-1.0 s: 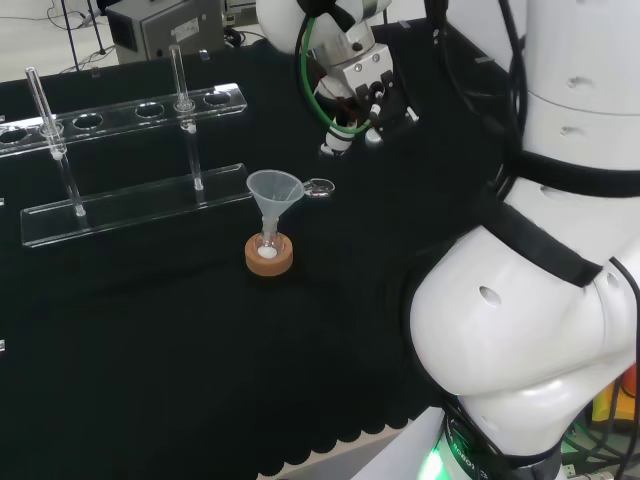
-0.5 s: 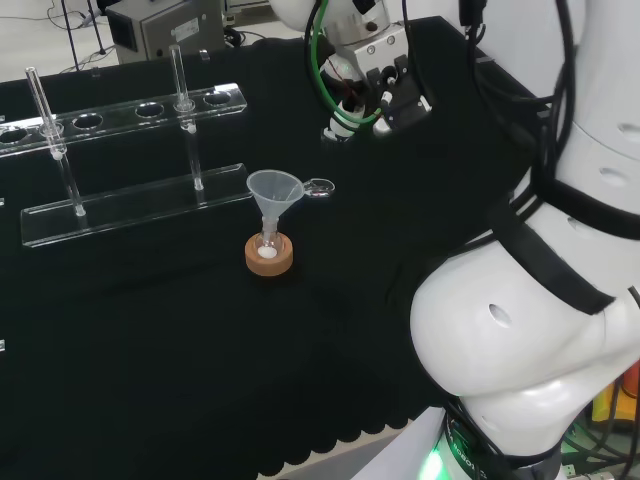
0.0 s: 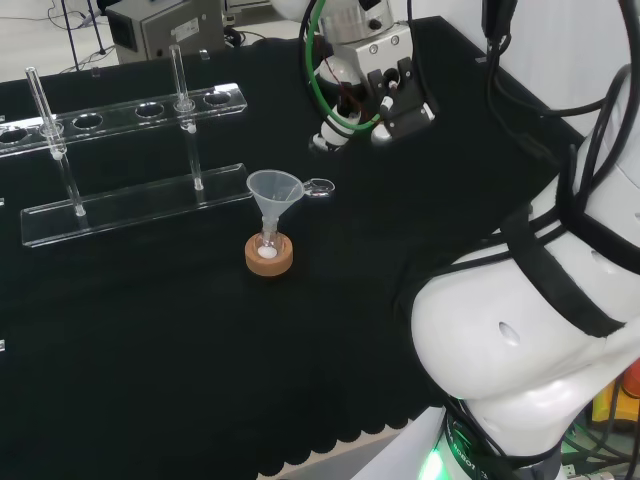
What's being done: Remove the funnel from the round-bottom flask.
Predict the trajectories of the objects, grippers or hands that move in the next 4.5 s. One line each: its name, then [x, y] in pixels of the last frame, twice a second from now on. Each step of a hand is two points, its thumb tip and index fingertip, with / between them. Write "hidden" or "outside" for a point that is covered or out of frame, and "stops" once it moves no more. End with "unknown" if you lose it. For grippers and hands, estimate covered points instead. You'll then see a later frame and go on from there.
translucent plastic funnel: [274, 194] [274, 194] [274, 194] [274, 194] [274, 194] [274, 194] [274, 194] [274, 194] [272, 193] [260, 183]
five-fingered robot hand: [315, 147]/[380, 138] [295, 163]/[366, 147] [280, 178]/[356, 152] [276, 187]/[353, 157] [267, 200]/[343, 169] [264, 208]/[338, 176] [266, 213]/[338, 180] [268, 217]/[340, 184] [272, 219]/[337, 191] [264, 208]/[303, 189]

